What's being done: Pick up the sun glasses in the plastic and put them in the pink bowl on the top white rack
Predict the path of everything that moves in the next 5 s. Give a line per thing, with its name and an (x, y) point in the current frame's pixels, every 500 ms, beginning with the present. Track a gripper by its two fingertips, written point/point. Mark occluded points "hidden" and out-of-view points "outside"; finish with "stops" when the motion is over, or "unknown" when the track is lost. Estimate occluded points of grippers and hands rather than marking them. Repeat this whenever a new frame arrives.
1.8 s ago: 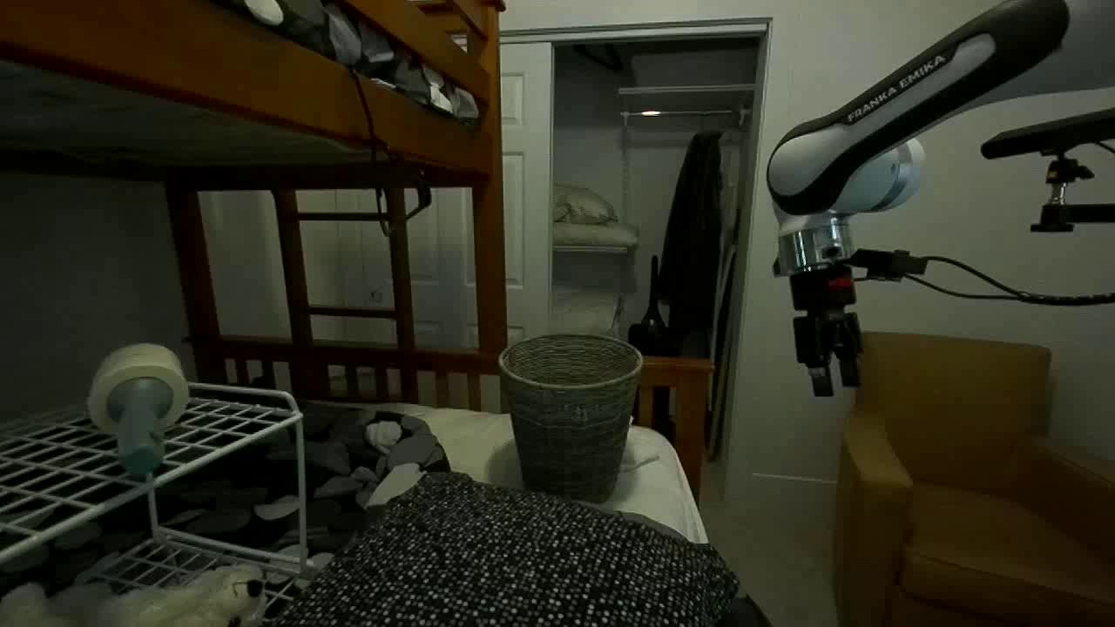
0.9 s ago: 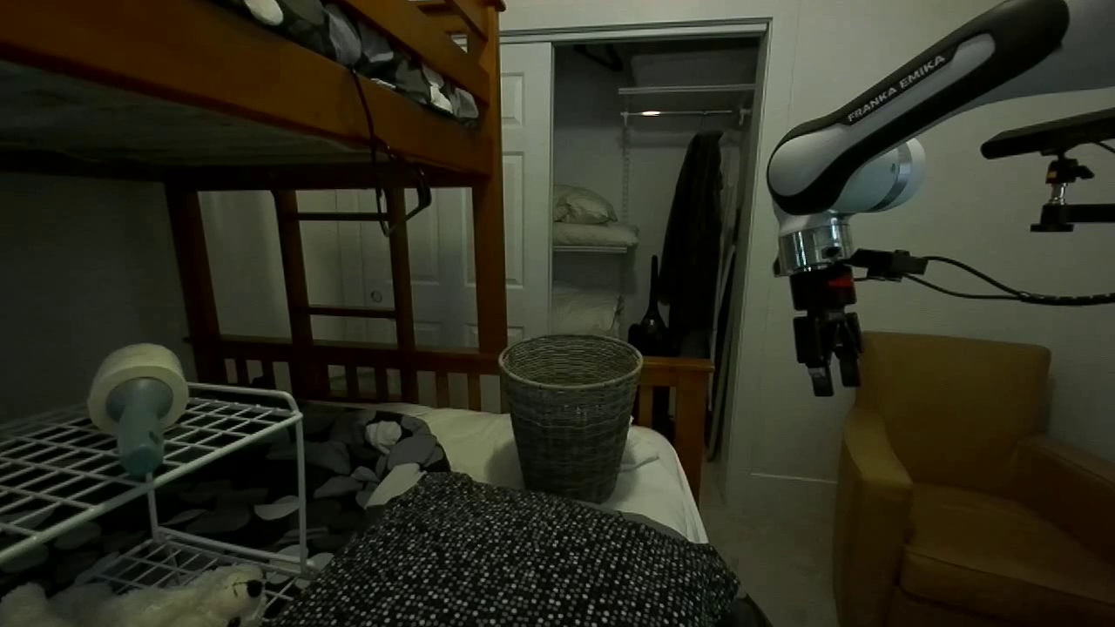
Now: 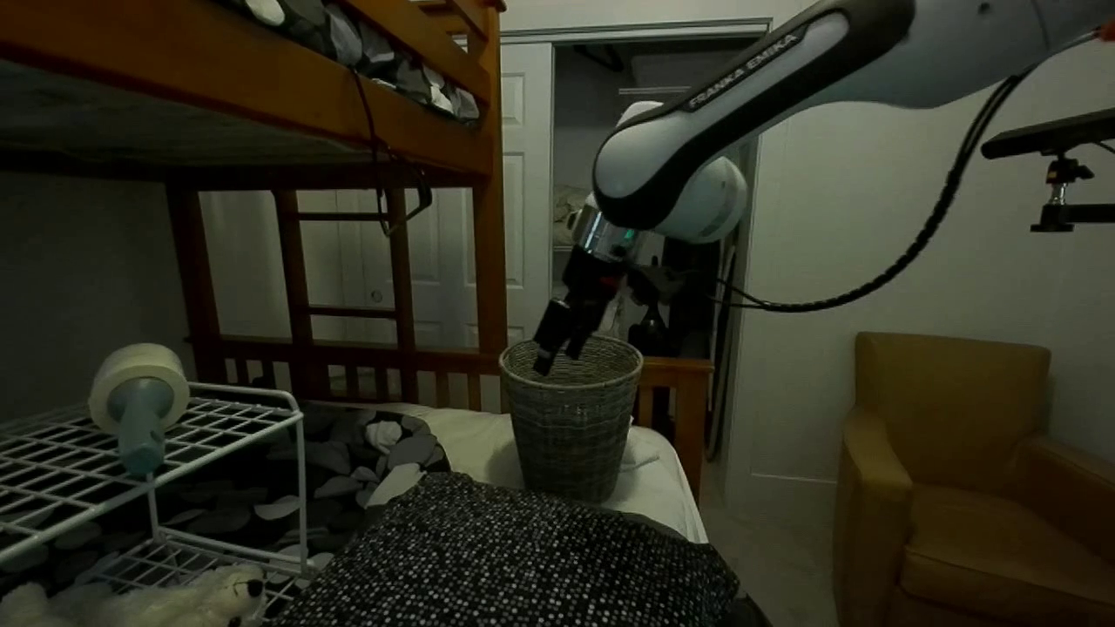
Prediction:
sunglasses in clear plastic bag: hidden hidden hidden hidden hidden hidden (348, 531) (356, 501) (359, 465) (368, 447) (360, 435)
gripper: (570, 359)/(542, 374) (528, 372)/(501, 389) (444, 412)/(412, 428) (391, 474)/(356, 495) (370, 530)/(336, 555) (378, 570)/(360, 585) (360, 533)/(360, 533) (363, 452)/(363, 452) (361, 412)/(361, 412) (372, 401)/(372, 401) (352, 383)/(352, 383)

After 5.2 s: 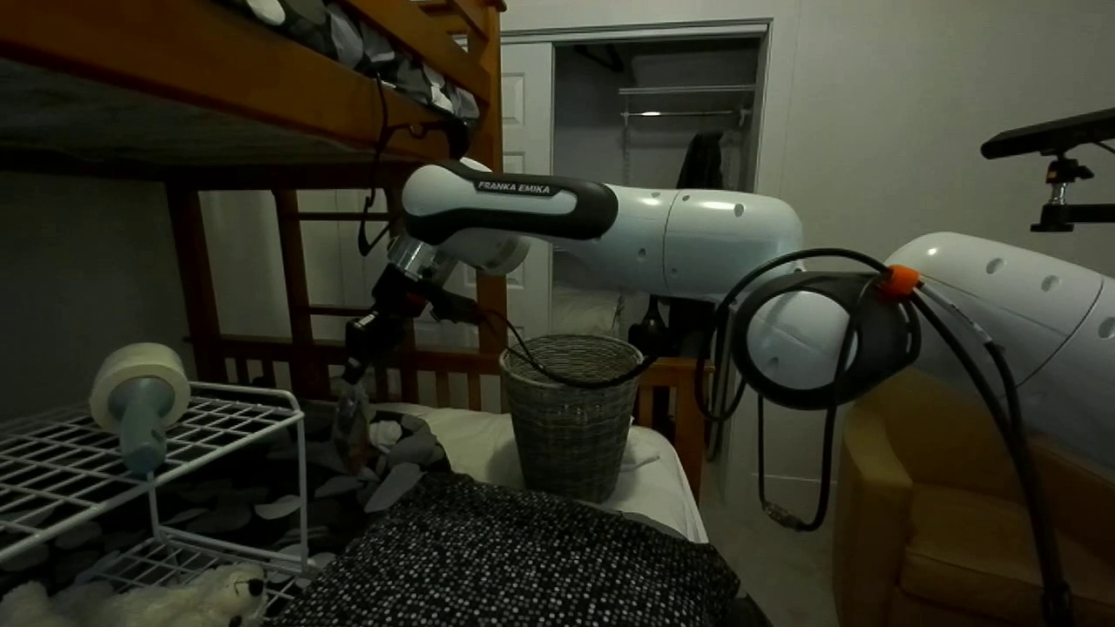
sunglasses in clear plastic bag: (352, 430) (313, 469) (306, 457) (312, 434) (338, 430) (386, 422) (402, 417) (434, 390) (433, 356) (434, 344) (428, 297)
gripper: (352, 383)/(352, 383) (321, 425)/(321, 425) (298, 429)/(298, 429) (308, 376)/(307, 376) (349, 380)/(348, 380) (385, 379)/(384, 379) (403, 368)/(402, 368) (433, 351)/(433, 351) (438, 307)/(438, 307) (436, 292)/(436, 292) (430, 249)/(430, 249)

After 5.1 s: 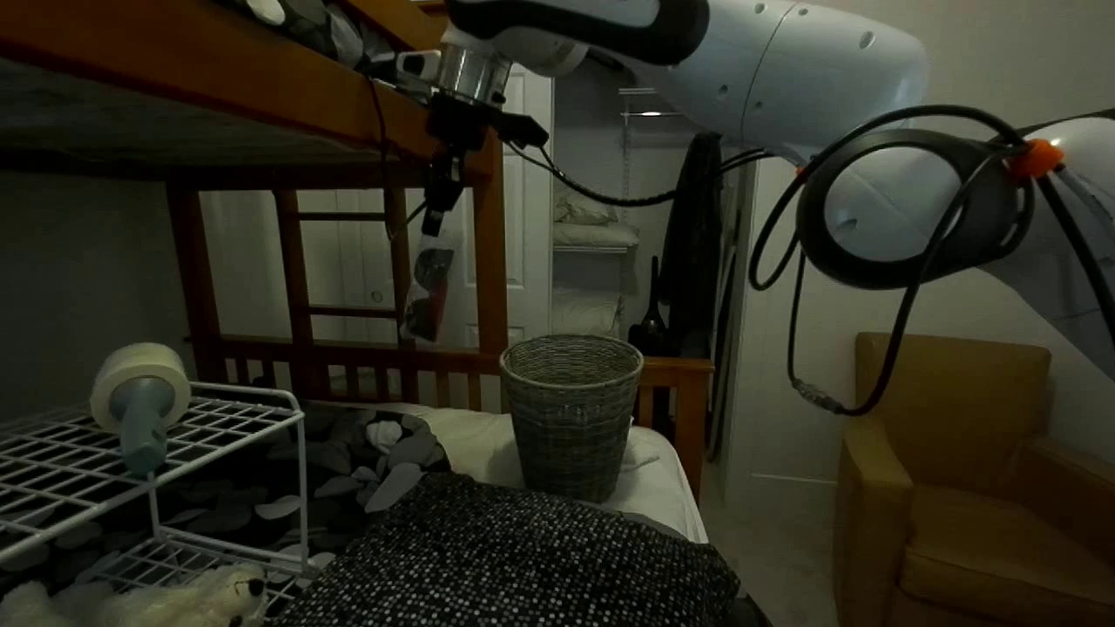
sunglasses in clear plastic bag: (427, 291) (432, 212) (376, 161) (377, 174) (392, 226) (394, 255) (339, 273) (232, 278) (166, 273) (150, 277) (224, 271)
gripper: (429, 235)/(430, 235) (423, 155)/(423, 155) (353, 84)/(353, 85) (357, 110)/(357, 110) (378, 156)/(378, 156) (386, 186)/(386, 186) (328, 216)/(328, 216) (211, 193)/(211, 193) (106, 184)/(107, 185) (133, 189)/(133, 190) (209, 185)/(209, 186)

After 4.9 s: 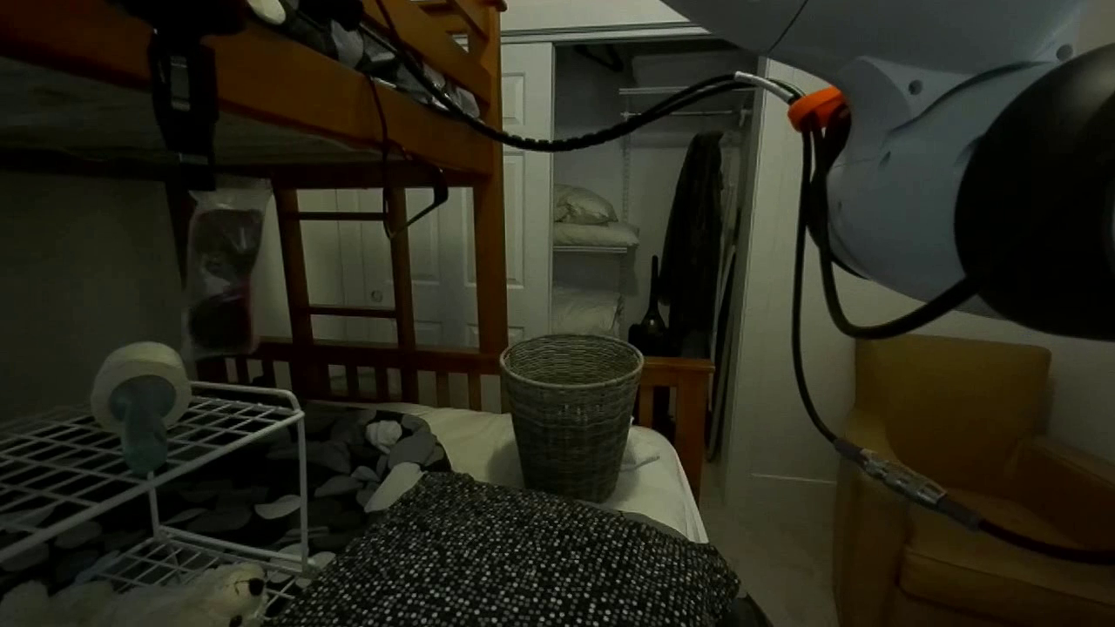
sunglasses in clear plastic bag: (223, 272) (231, 270) (233, 299) (255, 312) (170, 322) (73, 327) hidden hidden (3, 253) (16, 334) (147, 569)
gripper: (201, 188)/(201, 189) (220, 183)/(220, 183) (236, 202)/(235, 203) (255, 223)/(254, 224) (162, 239)/(161, 239) outside outside outside outside (7, 245)/outside (77, 234)/outside

